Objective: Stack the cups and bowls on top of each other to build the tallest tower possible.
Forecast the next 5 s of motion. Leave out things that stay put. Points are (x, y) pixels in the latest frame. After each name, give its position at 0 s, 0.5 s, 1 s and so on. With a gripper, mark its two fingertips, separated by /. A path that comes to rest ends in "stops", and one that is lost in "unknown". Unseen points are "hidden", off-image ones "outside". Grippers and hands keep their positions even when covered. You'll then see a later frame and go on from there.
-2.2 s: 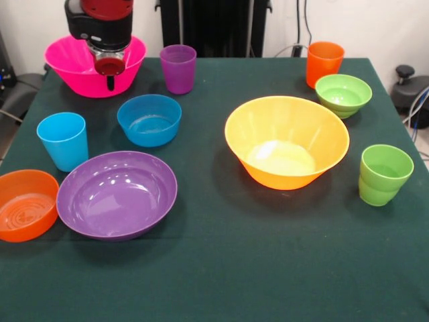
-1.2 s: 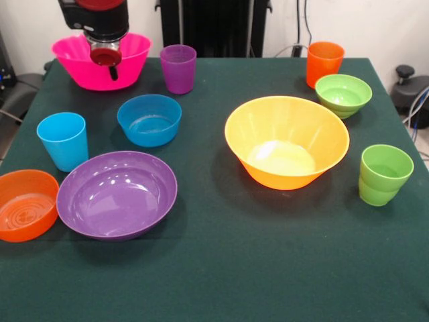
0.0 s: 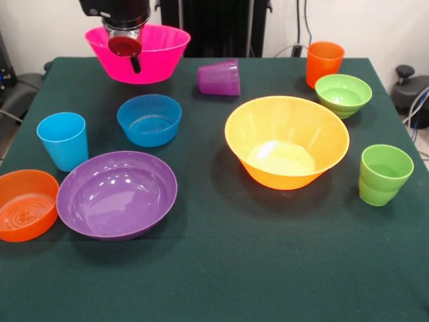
pink bowl: (137, 53) (141, 51) (147, 49) (152, 48) (159, 47) (181, 67) (202, 79) stops
purple cup: (220, 78) (220, 70) (217, 60) (216, 57) (218, 60) (220, 64) (220, 57) (219, 48) (219, 49) (220, 56) (220, 60)
gripper: (140, 65)/(140, 65) (141, 63)/(141, 63) (150, 62)/(150, 62) (152, 60)/(152, 60) (159, 60)/(159, 60) (173, 77)/(173, 77) (196, 95)/(196, 95) (195, 96)/(195, 96) (192, 95)/(192, 95) stops

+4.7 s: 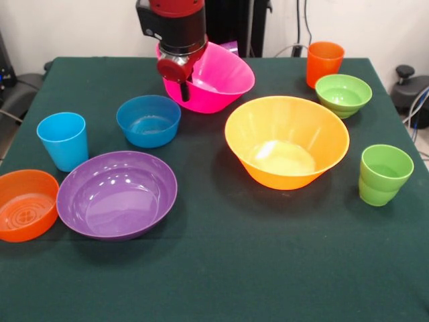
pink bowl: (204, 76) (203, 78) (202, 75) (202, 70) (205, 70) (214, 75) (217, 78) (215, 78) (216, 80) (217, 83) (218, 85)
purple cup: (220, 60) (220, 61) (220, 62) (220, 62) (220, 62) (221, 56) (216, 51) (218, 53) stops
gripper: (190, 94)/(190, 94) (192, 91)/(192, 91) (192, 79)/(192, 79) (184, 69)/(184, 69) (189, 73)/(189, 73) (201, 84)/(201, 84) (208, 92)/(208, 92) (207, 92)/(207, 92) (206, 96)/(206, 96) (217, 107)/(217, 107) (219, 111)/(219, 111)

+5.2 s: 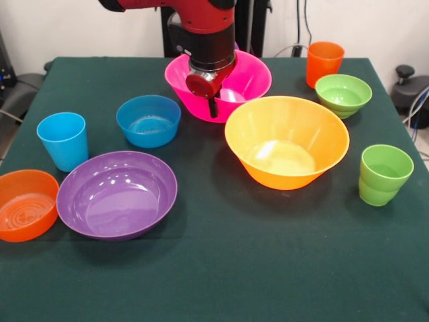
pink bowl: (218, 85) (218, 85) (219, 85) (219, 85) (219, 85) (219, 85) (223, 83) (229, 81) (224, 81) (217, 80) (218, 86)
gripper: (218, 111)/(218, 111) (218, 112)/(218, 112) (216, 112)/(216, 112) (216, 113)/(216, 113) (216, 113)/(216, 113) (216, 113)/(216, 113) (223, 123)/(213, 136) (222, 124)/(213, 138) (222, 124)/(213, 137) (220, 121)/(210, 134) (206, 91)/(195, 102)

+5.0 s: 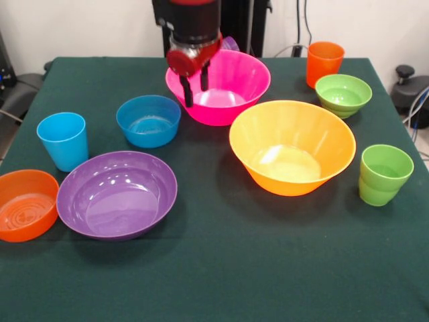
gripper: (206, 91)/(195, 102) (194, 65)/(182, 76) (191, 61)/(179, 71) (184, 61)/(171, 72) (178, 63)/(163, 74) (179, 82)/(165, 93) (179, 89)/(165, 101) (176, 90)/(162, 103) (173, 90)/(157, 102) (171, 83)/(155, 96) (160, 71)/(143, 84)

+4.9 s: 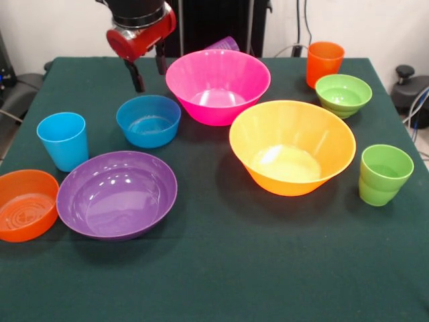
gripper: (161, 72)/(145, 85) (150, 73)/(132, 86) (138, 87)/(120, 100) (124, 117)/(103, 130) (108, 138)/(86, 151) (96, 142)/(73, 154) (92, 135)/(69, 147) (82, 110)/(57, 121) (90, 108)/(66, 119) (113, 118)/(93, 131) (118, 116)/(101, 129)

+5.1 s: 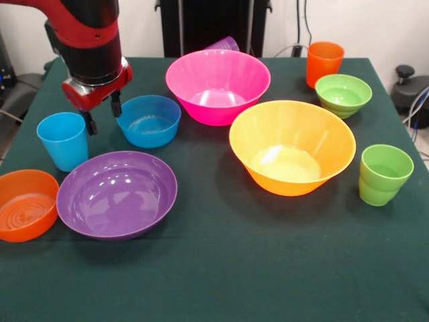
gripper: (117, 115)/(100, 128) (105, 104)/(87, 116) (95, 86)/(75, 97) (100, 86)/(81, 97) (115, 92)/(97, 104) (115, 91)/(97, 103) (108, 93)/(91, 104) (104, 100)/(85, 111) (94, 105)/(75, 115) (88, 114)/(69, 125) (100, 126)/(83, 138)

